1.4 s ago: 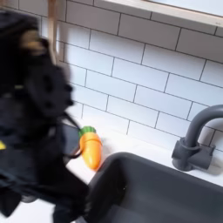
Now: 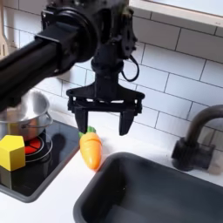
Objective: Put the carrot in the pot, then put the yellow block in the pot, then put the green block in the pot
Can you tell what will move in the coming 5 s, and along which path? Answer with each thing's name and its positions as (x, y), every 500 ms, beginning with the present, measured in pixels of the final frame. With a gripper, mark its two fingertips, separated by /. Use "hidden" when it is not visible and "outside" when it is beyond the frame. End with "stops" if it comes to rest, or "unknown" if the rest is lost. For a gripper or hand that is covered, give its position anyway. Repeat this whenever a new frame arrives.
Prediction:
orange toy carrot: (91, 148) (91, 148) (91, 148) (91, 148) (91, 148) (89, 148) (91, 142) (94, 124) (75, 102) (46, 90) (22, 80)
gripper: (88, 127)/(120, 128) (83, 135)/(112, 135) (81, 140)/(109, 141) (83, 143)/(110, 144) (80, 147)/(107, 147) (74, 156)/(100, 156) (80, 154)/(99, 154) (89, 132)/(109, 132) (67, 113)/(87, 112) (38, 100)/(59, 98) (12, 90)/(34, 87)

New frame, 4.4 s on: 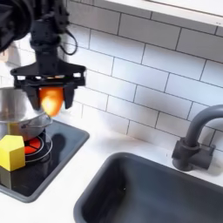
orange toy carrot: (51, 93) (26, 80) (7, 80) (10, 91) (14, 108) (18, 115) (6, 114) (6, 115) (9, 115) stops
gripper: (44, 103)/(65, 101) (17, 91)/(38, 88) outside/(19, 88) outside/(18, 92) outside/(21, 92) (3, 96)/(32, 94) (13, 104)/(44, 103) outside/(31, 127) outside/(28, 140) outside/(25, 149) outside/(27, 153)

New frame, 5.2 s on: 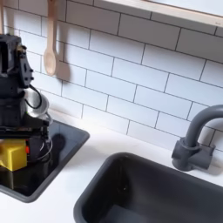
yellow pentagonal block: (13, 153) (18, 153) (20, 153) (20, 153) (23, 143) (25, 130) (19, 118) (16, 107) (17, 101) (15, 95) (16, 113)
gripper: outside/(31, 154) (6, 158)/(36, 158) (6, 158)/(36, 159) (8, 160)/(32, 160) (13, 156)/(37, 157) (15, 131)/(40, 132) (7, 114)/(30, 114) (6, 114)/(28, 113) (9, 100)/(31, 100) (5, 100)/(27, 99) (1, 101)/(30, 99)

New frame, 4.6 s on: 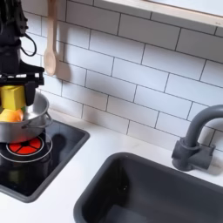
orange toy carrot: (10, 116) (8, 112) stops
yellow pentagonal block: (13, 94) (16, 117) (17, 122) stops
gripper: (4, 100)/(27, 99) (1, 102)/(29, 100) outside/(26, 95) outside outside outside outside outside outside outside outside

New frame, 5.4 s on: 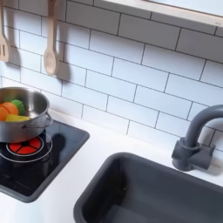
orange toy carrot: (7, 111) (7, 111) (7, 111) (7, 111) (7, 111) (7, 111) (9, 110) (12, 109) stops
yellow pentagonal block: (17, 122) (17, 122) (17, 122) (17, 122) (17, 122) (17, 122) (21, 121) (25, 120) stops
green block: hidden hidden hidden hidden hidden hidden hidden hidden (2, 95) (7, 99) (15, 100)
steel pot: (18, 115) (18, 115) (18, 115) (18, 115) (18, 115) (18, 115) (21, 113) (24, 112) stops
gripper: outside outside outside outside outside outside outside outside outside/(1, 90) (0, 95)/(13, 97) (8, 95)/(22, 98)

